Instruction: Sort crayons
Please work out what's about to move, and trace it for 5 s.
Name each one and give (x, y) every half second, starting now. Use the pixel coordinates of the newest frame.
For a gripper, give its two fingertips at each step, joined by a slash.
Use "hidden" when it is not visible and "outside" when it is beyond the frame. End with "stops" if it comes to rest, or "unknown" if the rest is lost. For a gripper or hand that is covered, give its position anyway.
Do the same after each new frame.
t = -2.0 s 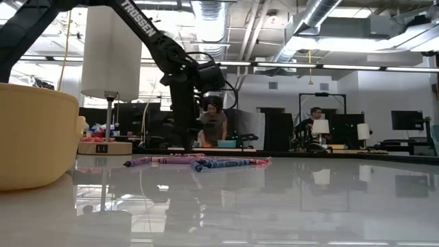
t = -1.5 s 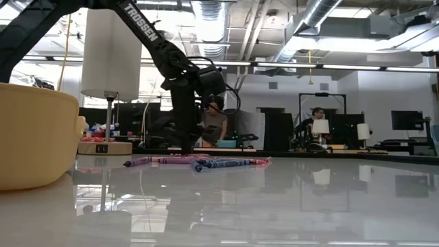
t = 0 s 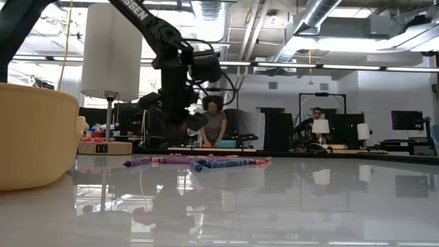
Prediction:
pink crayon: (192, 156) (192, 156) (192, 156) (192, 156) (192, 156) (189, 156) (178, 155) (186, 155) (192, 155) (202, 155) (210, 155)
pink crayon: (230, 156) (239, 157) (246, 157) (253, 157) (256, 157) (258, 158) (258, 158) (259, 158) (261, 157) (270, 157) (280, 157)
blue crayon: (226, 164) (226, 164) (226, 164) (226, 164) (226, 164) (226, 164) (228, 164) (239, 166) (251, 168) (256, 169) (257, 169)
robot's left gripper: (171, 139)/(171, 139) (168, 140)/(168, 140) (167, 143)/(167, 143) (165, 149)/(165, 149) (166, 160)/(166, 160) (178, 162)/(178, 162) (193, 165)/(193, 165) (194, 140)/(194, 140) (191, 141)/(191, 141) (190, 159)/(190, 159) (197, 148)/(197, 148)

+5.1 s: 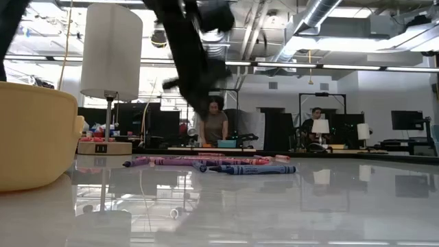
pink crayon: (282, 157) (289, 157) (296, 157) (300, 158) stops
robot's left gripper: (202, 132)/(202, 132) (176, 14)/(176, 14) outside outside outside stops
robot's right gripper: outside (258, 71)/(258, 71) (228, 114)/(228, 114) (220, 138)/(220, 138) (220, 146)/(220, 146) (217, 151)/(217, 151) (206, 141)/(206, 141) (208, 144)/(211, 142) (211, 148)/(214, 147) (215, 153)/(218, 152) (218, 158)/(219, 157)

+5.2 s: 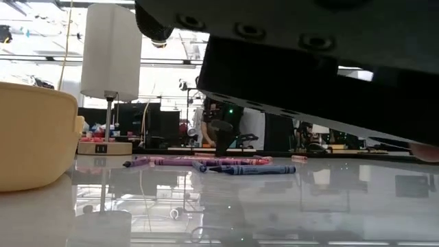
pink crayon: (215, 156) (219, 151) (216, 124) hidden hidden hidden hidden hidden hidden hidden hidden
robot's right gripper: (219, 158)/(221, 158) (220, 156)/(220, 156) (220, 123)/(220, 123) (181, 82)/(181, 82) (92, 3)/(92, 3) outside outside outside outside outside (114, 31)/(118, 34)

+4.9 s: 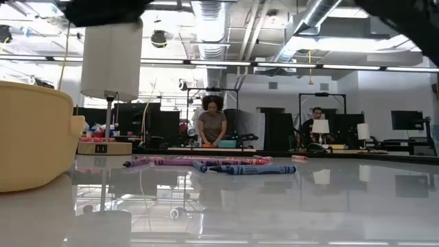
pink crayon: (300, 158) (300, 158) (300, 158) (300, 158) (300, 158) (300, 158) (300, 158) (297, 158) (295, 158) (270, 144) (230, 120)
robot's left gripper: outside outside outside (63, 9)/(63, 9) outside outside (89, 23)/(89, 23) (88, 36)/(88, 36) (87, 38)/(87, 38) stops
robot's right gripper: (57, 18)/(63, 24) (246, 66)/(249, 65) (285, 90)/(288, 89) (297, 121)/(305, 121) (287, 131)/(297, 130) (295, 151)/(305, 149) (294, 151)/(304, 149) (294, 153)/(303, 152) (299, 161)/(302, 160) (290, 145)/(290, 145) (231, 121)/(231, 121)

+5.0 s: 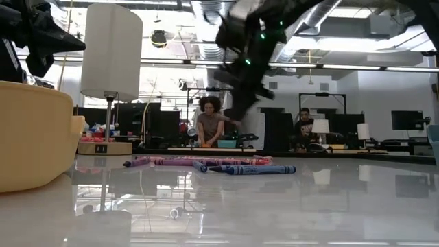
yellow basket: (25, 136) (25, 136) (25, 136) (26, 134) (32, 130) (38, 137) stops
pink crayon: (230, 120) (141, 62) hidden hidden hidden hidden hidden hidden hidden hidden hidden
robot's right gripper: (231, 121)/(231, 121) (120, 55)/(120, 55) outside outside outside outside outside outside (219, 38)/(219, 39) (254, 119)/(254, 118) (252, 155)/(255, 153)

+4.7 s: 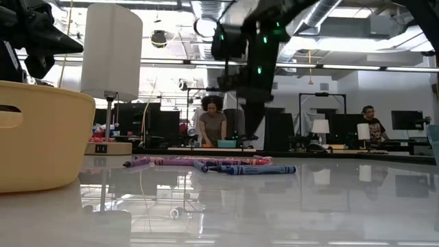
pink crayon: (251, 161) (251, 161) (251, 161) (251, 161) (250, 161) (217, 127) (150, 53) hidden hidden hidden hidden
robot's right gripper: (248, 138)/(249, 136) (250, 156)/(253, 153) (242, 155)/(245, 152) (249, 171)/(253, 167) (251, 170)/(251, 170) (225, 134)/(225, 134) (142, 42)/(142, 43) outside (2, 62)/(3, 62) (18, 95)/(27, 101) (150, 56)/(152, 60)

